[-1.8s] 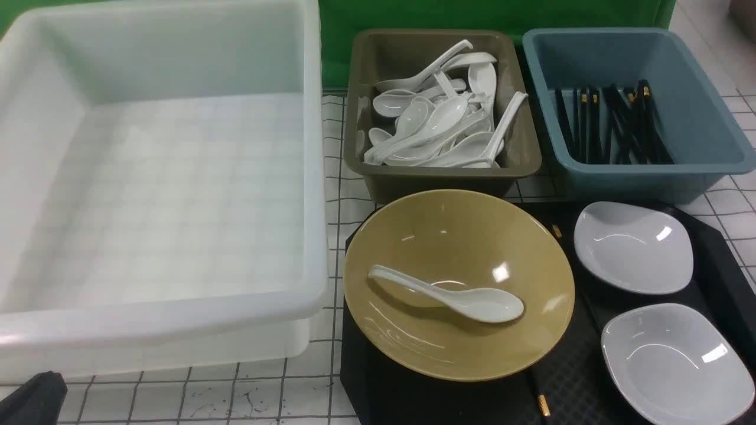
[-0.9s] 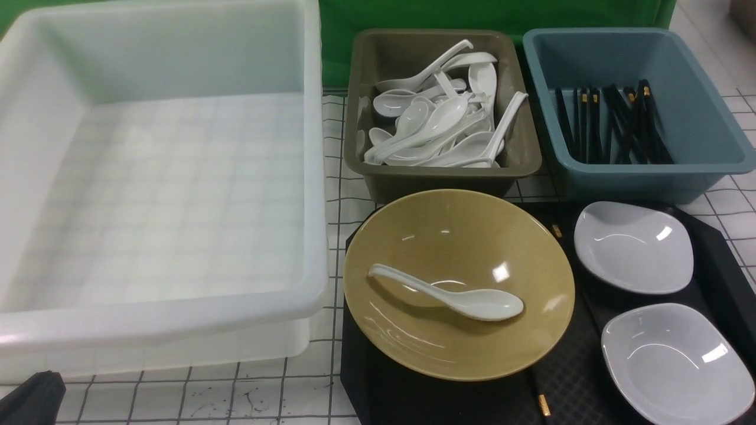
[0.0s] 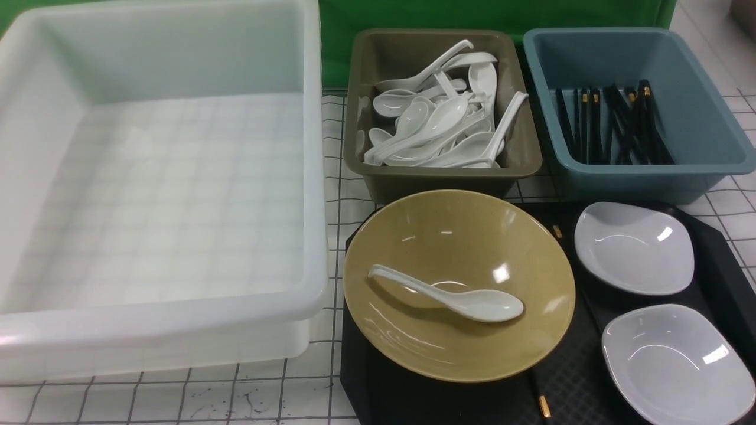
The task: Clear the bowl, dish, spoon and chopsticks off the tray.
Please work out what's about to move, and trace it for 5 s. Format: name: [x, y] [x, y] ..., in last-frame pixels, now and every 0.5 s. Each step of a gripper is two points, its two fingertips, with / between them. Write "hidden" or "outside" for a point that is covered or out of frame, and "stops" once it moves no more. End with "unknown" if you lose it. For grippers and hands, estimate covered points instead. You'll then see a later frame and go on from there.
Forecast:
white soup spoon: [454, 296] [454, 296] [454, 296] [454, 296] [451, 290] [422, 151] [411, 126] stops
large tan bowl: [459, 284] [459, 284] [459, 284] [459, 284] [459, 284] [459, 284] [459, 284] [464, 289] [343, 247] [191, 193] [90, 187]
robot's left gripper: outside outside [331, 178]/[331, 179] [442, 252]/[453, 288] [425, 296]/[426, 302] [480, 102]/[484, 108] [399, 131]/[435, 154] [390, 224]/[419, 248] [436, 228]/[439, 231] outside outside/[1, 197]
robot's right gripper: outside outside outside [713, 346]/[716, 343] [708, 344]/[711, 342] [705, 338]/[708, 336] [703, 336]/[707, 335] [698, 334]/[702, 332] stops

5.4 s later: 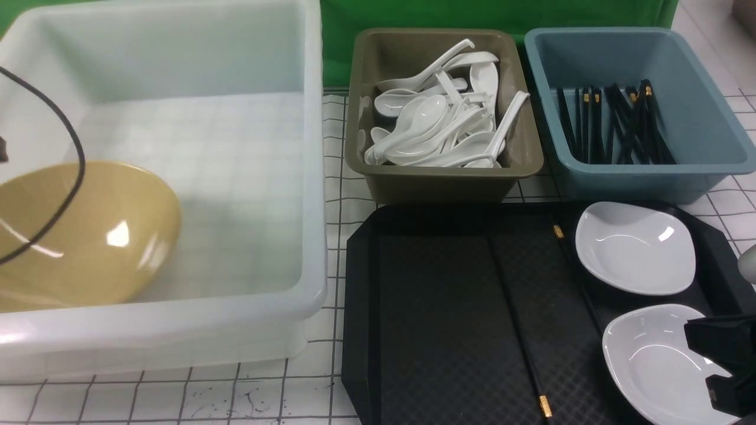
small white dish: [678, 366] [678, 366] [678, 366] [673, 357] [659, 329] [274, 157] [262, 187] [250, 216] [237, 246] stops
robot's left gripper: outside [60, 229]/[73, 226] [62, 101]/[63, 101] outside outside outside outside outside outside outside outside
robot's right gripper: [693, 336]/[698, 334] [692, 354]/[701, 350] [711, 351]/outside [698, 362]/[727, 354] [707, 298]/[715, 296] [338, 118]/[346, 114] [268, 175]/[275, 171] [237, 198]/[267, 186] [387, 12]/outside [688, 271]/[734, 281] [658, 272]/[694, 291]

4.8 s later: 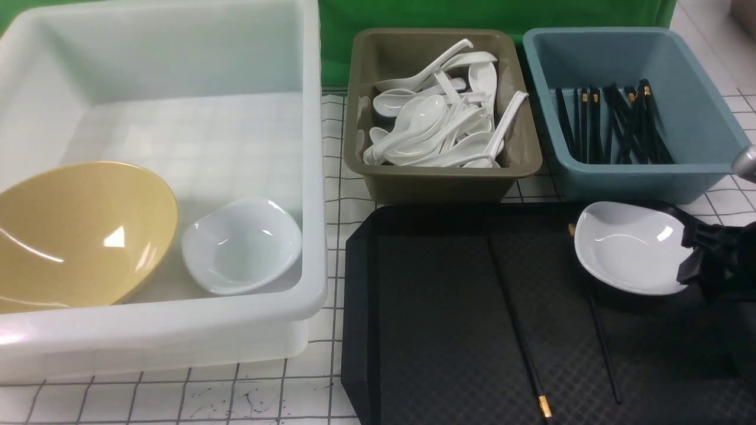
small white dish: [634, 248] [621, 247] [444, 132] [244, 178] [243, 241] [239, 244] stops
black chopstick with gold band: [593, 308] [587, 308] [586, 308] [586, 308] [586, 308] [584, 308] [586, 310] [592, 316] [598, 321] [600, 270] [607, 141]
robot's right gripper: [682, 273]/[724, 290] [662, 263]/[671, 267] [438, 103]/[444, 102] [280, 157]/[286, 155] [249, 134]/[288, 120] [548, 176]/[584, 159] [571, 289]/[595, 277] [598, 291]/[600, 289] [614, 243]/[626, 238] [569, 306]/[577, 302] [582, 97]/[589, 93]

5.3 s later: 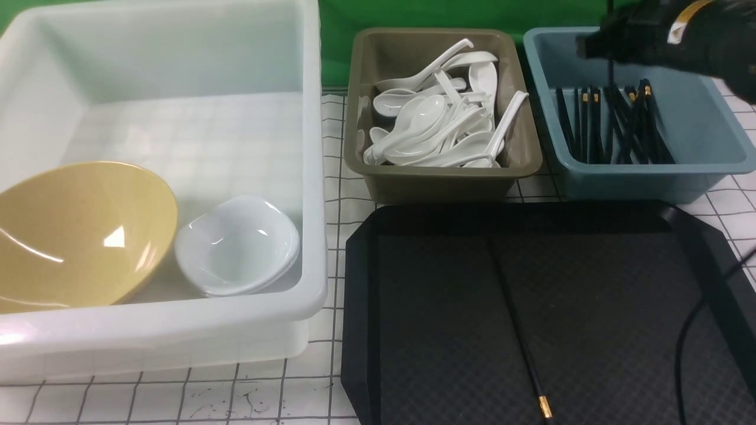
black chopstick with gold band: [611, 64] [602, 113] [600, 123] stops
black chopstick with gold band: [520, 332] [520, 332] [543, 234] [573, 112] [596, 93] [609, 123] stops
robot's right gripper: [600, 29]/[611, 27] [499, 284]/[527, 270] [504, 334]/[517, 326] [519, 167]/[524, 162] [596, 74]/[619, 71] [564, 122]/[567, 119] [575, 284]/[578, 280] outside outside stops

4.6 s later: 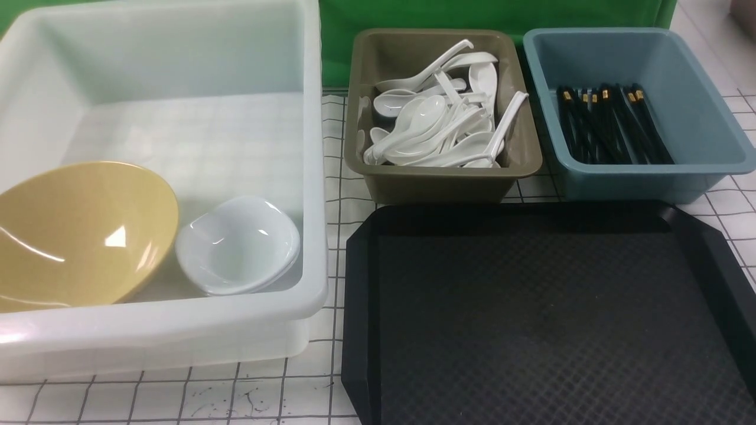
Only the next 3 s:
robot's left gripper: outside outside [30, 353]/[30, 353] [61, 388]/[61, 388] stops

